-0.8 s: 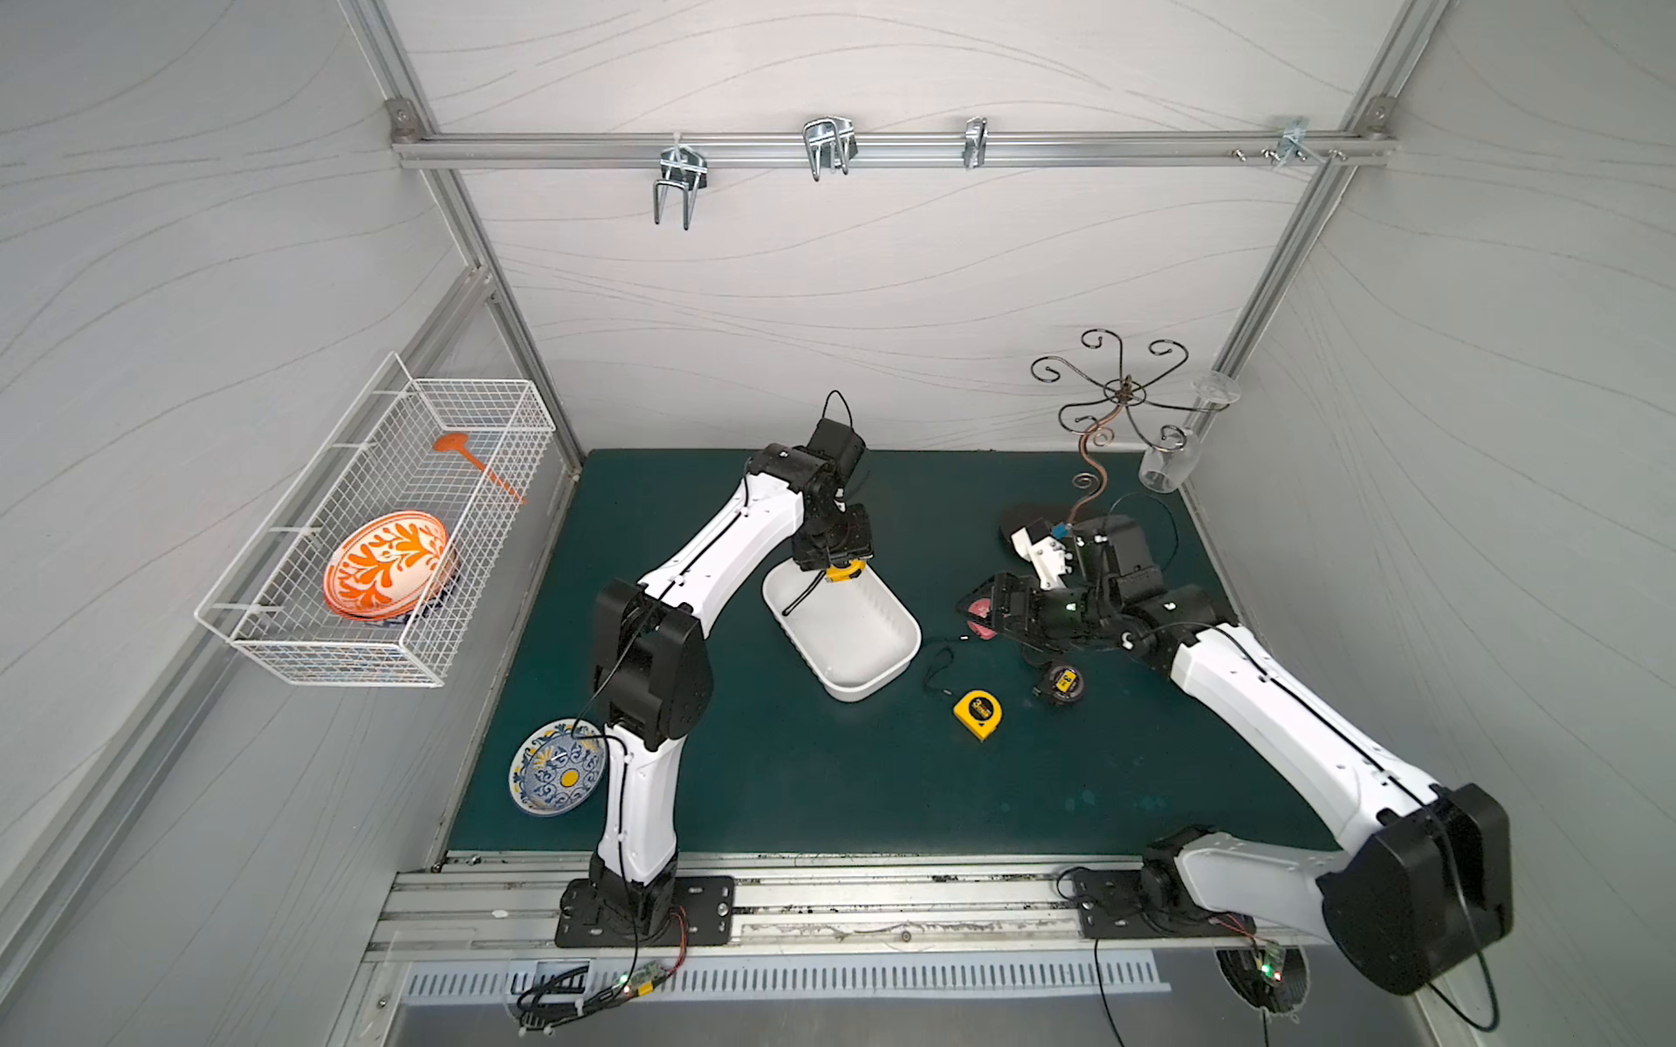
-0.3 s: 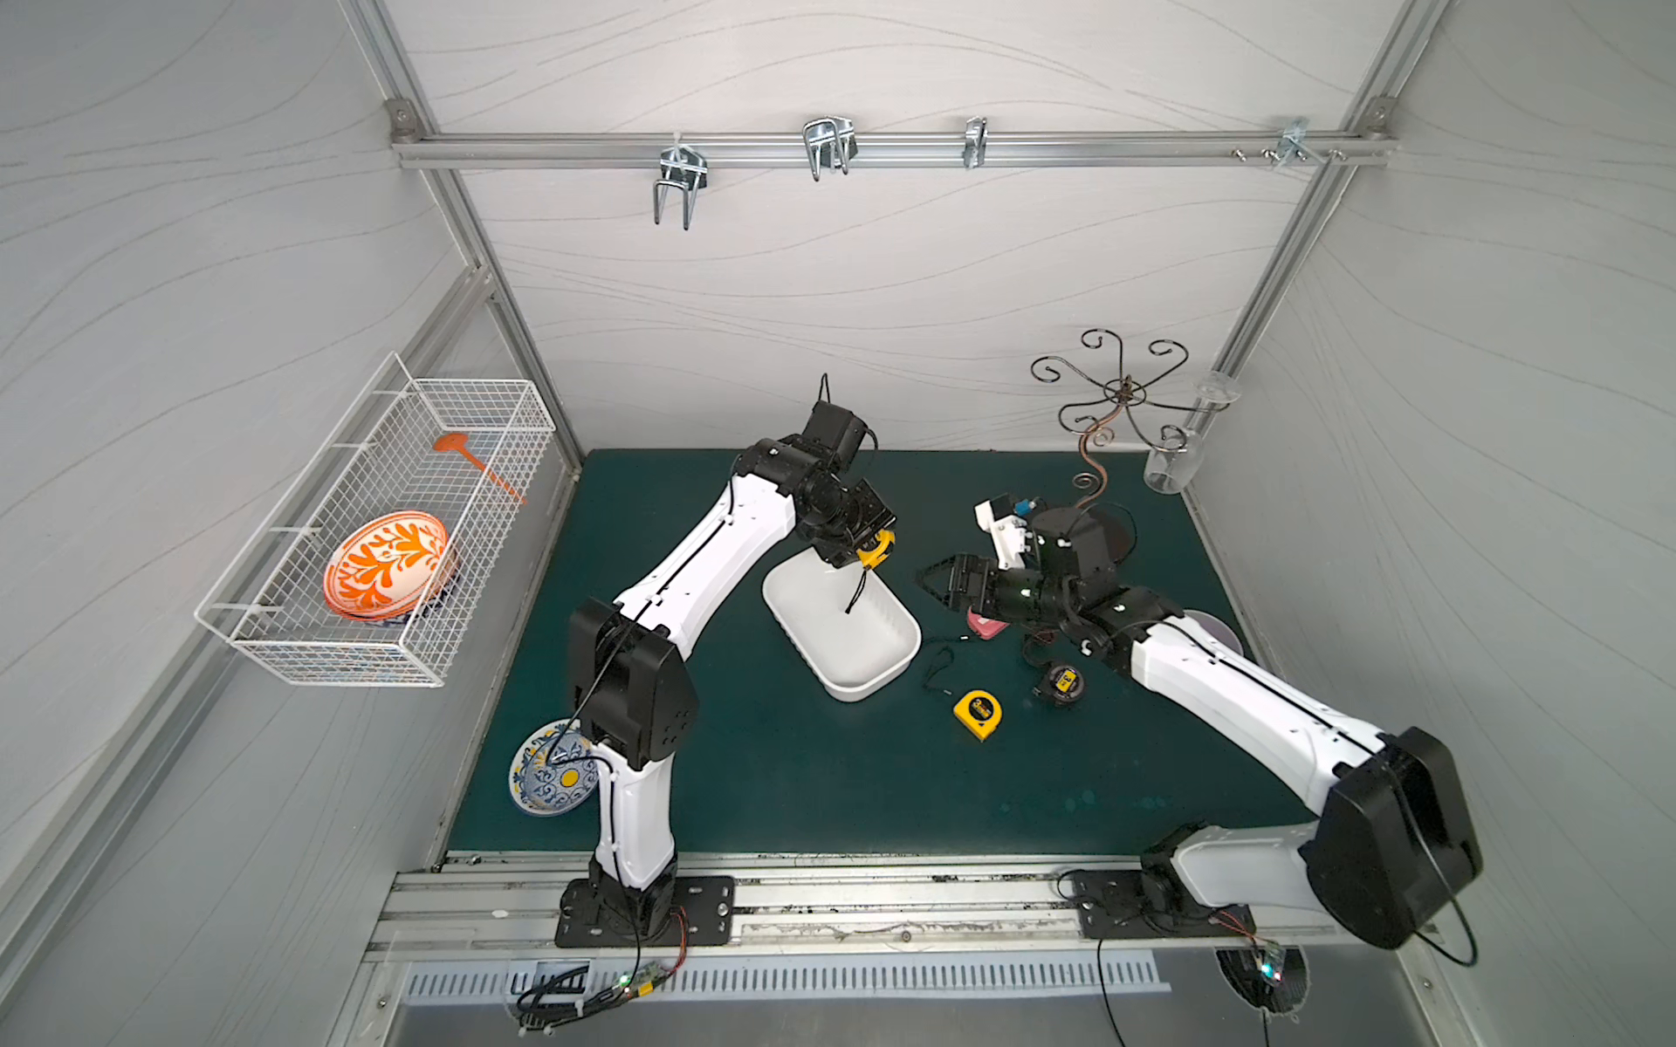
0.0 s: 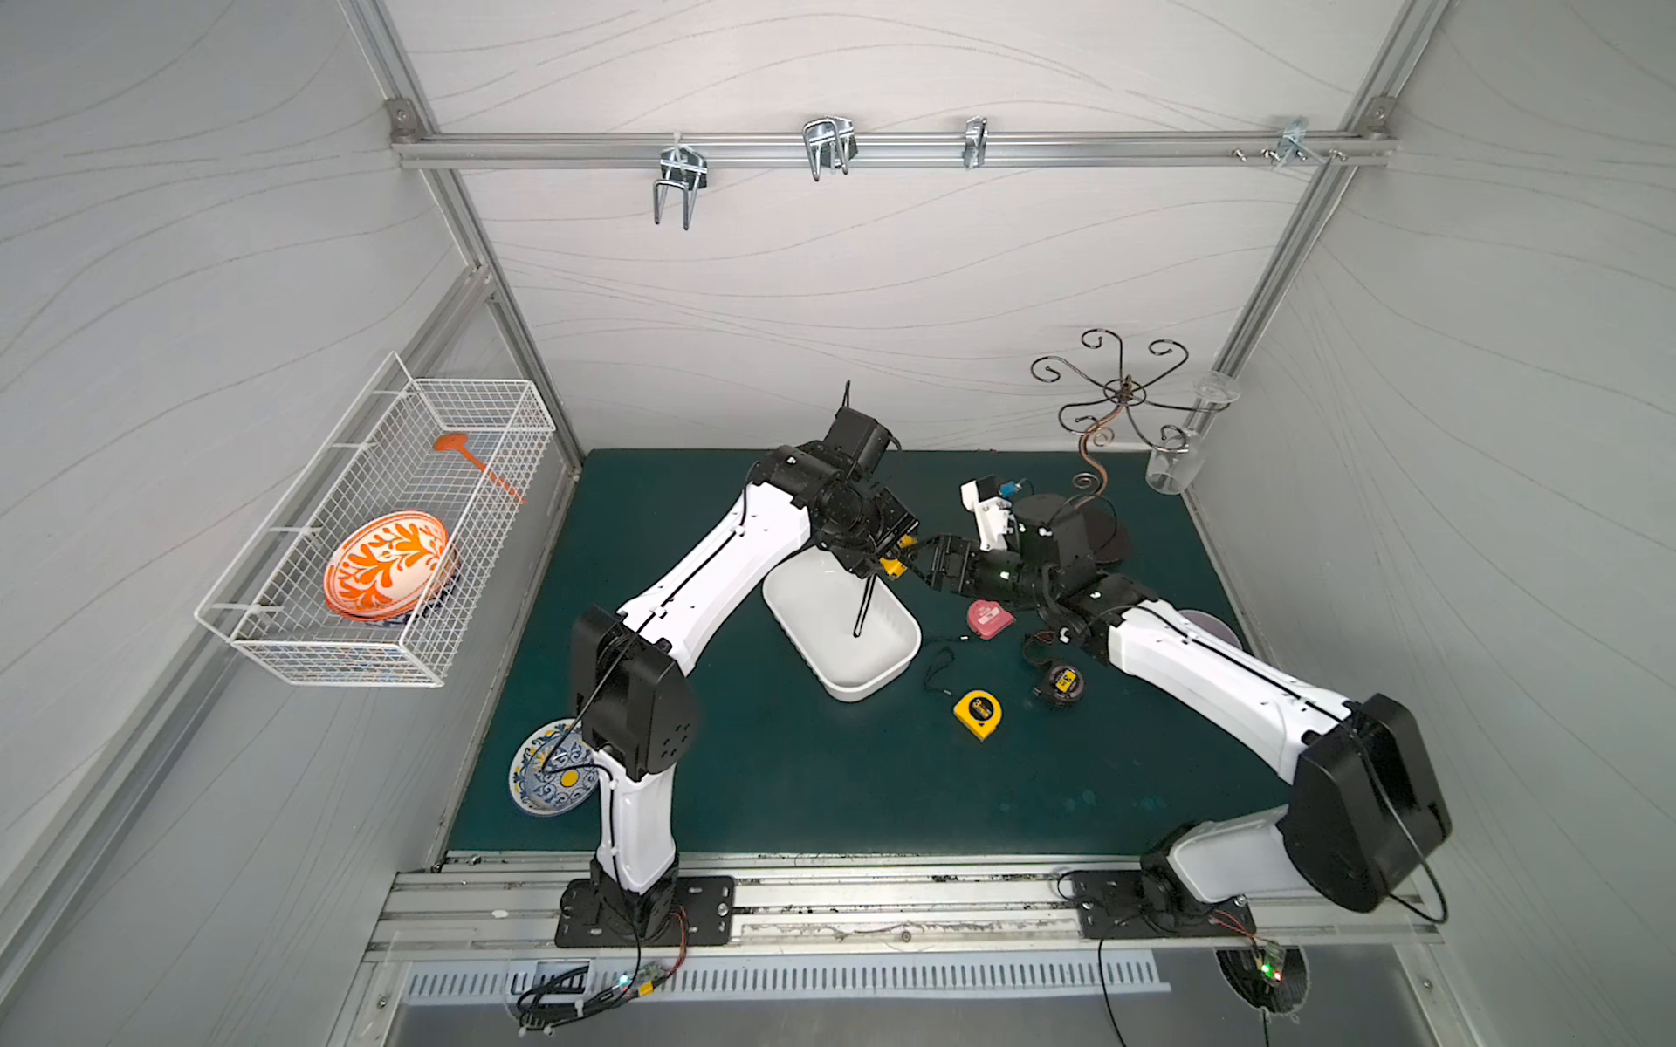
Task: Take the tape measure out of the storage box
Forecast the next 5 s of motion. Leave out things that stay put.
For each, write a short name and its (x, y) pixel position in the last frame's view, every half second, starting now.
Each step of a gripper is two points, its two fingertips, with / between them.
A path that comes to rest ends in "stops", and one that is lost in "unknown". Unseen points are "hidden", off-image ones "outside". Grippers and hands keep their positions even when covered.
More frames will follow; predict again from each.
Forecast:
yellow tape measure with black strap: (896, 555) (903, 549) (906, 547) (934, 531) (961, 526) (961, 550) (963, 570) stops
left gripper: (890, 560)/(909, 537) (894, 556)/(914, 531) (886, 553)/(921, 513) (858, 540)/(893, 506) (843, 531)/(872, 510) (835, 536)/(861, 513) (835, 541)/(861, 519) (814, 550)/(839, 529) (775, 594)/(783, 563) (736, 641)/(736, 602) (728, 657)/(728, 620)
right gripper: (904, 568)/(906, 542) (904, 561)/(912, 540) (905, 558)/(914, 539) (933, 542)/(942, 525) (959, 534)/(969, 518) (959, 558)/(969, 542) (961, 575)/(971, 560) (976, 581)/(980, 552) (1011, 595)/(1012, 562) (1061, 607)/(1061, 573) (1053, 639)/(1055, 607)

